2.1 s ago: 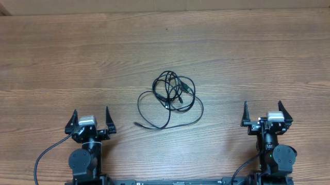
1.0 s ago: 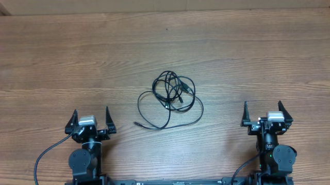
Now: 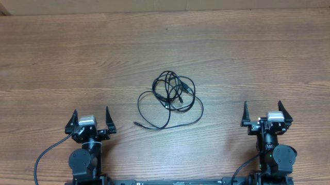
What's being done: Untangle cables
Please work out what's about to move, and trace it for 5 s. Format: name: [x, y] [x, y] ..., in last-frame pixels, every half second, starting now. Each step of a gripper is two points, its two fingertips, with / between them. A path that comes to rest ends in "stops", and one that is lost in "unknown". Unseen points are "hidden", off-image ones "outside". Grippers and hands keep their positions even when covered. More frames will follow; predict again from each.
robot's left gripper: [78, 111]/[106, 107] [78, 111]/[106, 107] [78, 111]/[106, 107] [78, 111]/[106, 107] [78, 111]/[106, 107] [78, 111]/[106, 107] [78, 111]/[106, 107] [78, 111]/[106, 107] [78, 111]/[106, 107] [77, 104]/[108, 103] [30, 124]/[84, 125]
robot's right gripper: [247, 103]/[277, 102] [233, 106]/[261, 99] [234, 108]/[258, 99] [275, 101]/[312, 95] [282, 4]/[322, 7] outside outside [298, 14]/outside [270, 34]/[298, 45] [259, 53]/[285, 64] [263, 65]/[291, 76]

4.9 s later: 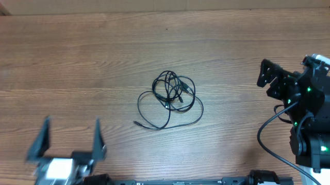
robot's left gripper: [47, 117]/[94, 119] outside/[53, 50] [26, 3]/[75, 15] [22, 28]/[77, 45] [52, 25]/[100, 41] [95, 19]/[132, 43] [66, 25]/[103, 43] [81, 40]/[112, 46] [104, 67]/[127, 64] [120, 74]/[140, 72] [118, 76]/[140, 72]
robot's right gripper: [264, 63]/[292, 74] [278, 60]/[307, 74] [285, 43]/[313, 59] [279, 38]/[305, 54] [272, 50]/[298, 64] [251, 63]/[276, 72] [243, 74]/[268, 80] [230, 72]/[251, 76] [228, 64]/[248, 70] [207, 76]/[225, 83] [191, 91]/[210, 91]

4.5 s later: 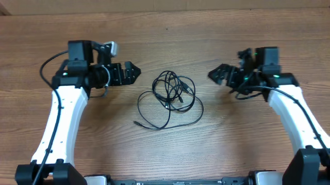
black cable with silver plug: [168, 94] [168, 94] [168, 94] [168, 94] [168, 94] [168, 94] [164, 91] [162, 90] [162, 89] [166, 80] [177, 68]
long black cable: [173, 99] [173, 99] [173, 99] [173, 99] [173, 99] [173, 99] [169, 96] [168, 95] [168, 92] [172, 77] [182, 57]
short black cable: [174, 112] [174, 112] [174, 112] [174, 112] [174, 112] [174, 112] [172, 110] [170, 109] [172, 106] [182, 89] [199, 63]
robot's left gripper: [120, 74]/[140, 72] [118, 76]/[140, 72] [114, 76]/[137, 72] [111, 76]/[134, 72] [111, 76]/[134, 72] [110, 77]/[134, 73] [110, 77]/[133, 73] [109, 77]/[133, 73] stops
robot's right gripper: [207, 76]/[225, 83] [191, 91]/[210, 91] [192, 87]/[206, 100] [180, 95]/[193, 110] [185, 97]/[197, 112] [183, 98]/[194, 112] [182, 101]/[184, 104] [183, 101]/[187, 106] [185, 102]/[185, 102] [190, 63]/[190, 63] [186, 10]/[186, 10]

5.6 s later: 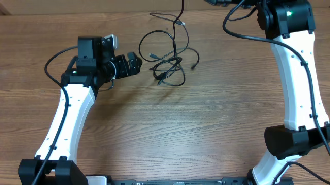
black cable with silver plug: [163, 58] [160, 66] [151, 75] [131, 63] [107, 78] [117, 69] [133, 44] [133, 47] [134, 49] stops
long black cable: [173, 50] [169, 57] [160, 63] [151, 49] [126, 71] [132, 65] [143, 46] [144, 51] [144, 56] [144, 61] [145, 61]
short black cable: [179, 45] [179, 54] [176, 62] [159, 52] [144, 66] [148, 61] [157, 44] [158, 49] [159, 54] [160, 57] [160, 57]
robot's left gripper: [119, 67]/[141, 61] [137, 47]/[157, 49] [153, 53]/[153, 53] [113, 56]/[113, 56] [95, 51]/[95, 51] [118, 34]/[118, 34] outside outside outside stops
robot's right gripper: outside [169, 1]/[169, 1] [161, 10]/[161, 10] outside outside [226, 17]/[227, 17] [204, 31]/[220, 32] [180, 30]/[192, 39] [149, 53]/[166, 51] [157, 45]/[177, 38] [155, 54]/[174, 47]

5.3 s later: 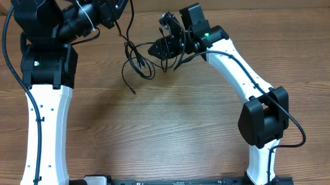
black cable with silver plug: [136, 50] [130, 47] [144, 41] [162, 26] [140, 26] [95, 67] [99, 66] [101, 68] [100, 78] [109, 74] [128, 69]
long black cable: [145, 61] [139, 58] [158, 52] [200, 32] [207, 32] [235, 44] [244, 43] [255, 43] [285, 87] [285, 93] [284, 92]
short black cable: [160, 57] [155, 65] [164, 65] [206, 44] [200, 64] [217, 61] [231, 72] [245, 75] [291, 107] [295, 105] [294, 103]
robot's left gripper: outside outside outside [105, 21]/[105, 21] [78, 41]/[78, 41] [46, 65]/[47, 65] [48, 64]/[48, 64] [49, 62]/[49, 62] [57, 55]/[57, 55] [86, 43]/[87, 42] [134, 21]/[134, 21]
robot's right gripper: [151, 52]/[161, 47] [149, 54]/[149, 54] [177, 49]/[177, 49] [228, 4]/[228, 4] outside outside outside outside outside outside outside

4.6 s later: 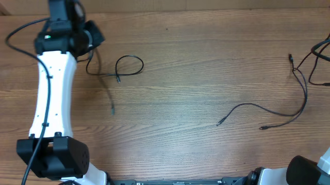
black cable with silver plug: [111, 73] [133, 68] [139, 64] [141, 57] [141, 53] stops
short black cable: [294, 103] [294, 103] [290, 100] [285, 98] [287, 102] stops
robot's left gripper: [98, 36]/[98, 36] [137, 23]/[137, 23] [146, 45]/[149, 44] [137, 34]/[160, 27] [145, 4]/outside [159, 16]/[188, 18] stops
robot's right gripper: outside outside outside outside outside outside [292, 11]/[297, 12] [298, 36]/[321, 53] [291, 53]/[312, 69] [284, 60]/[300, 73] [286, 67]/[292, 72]

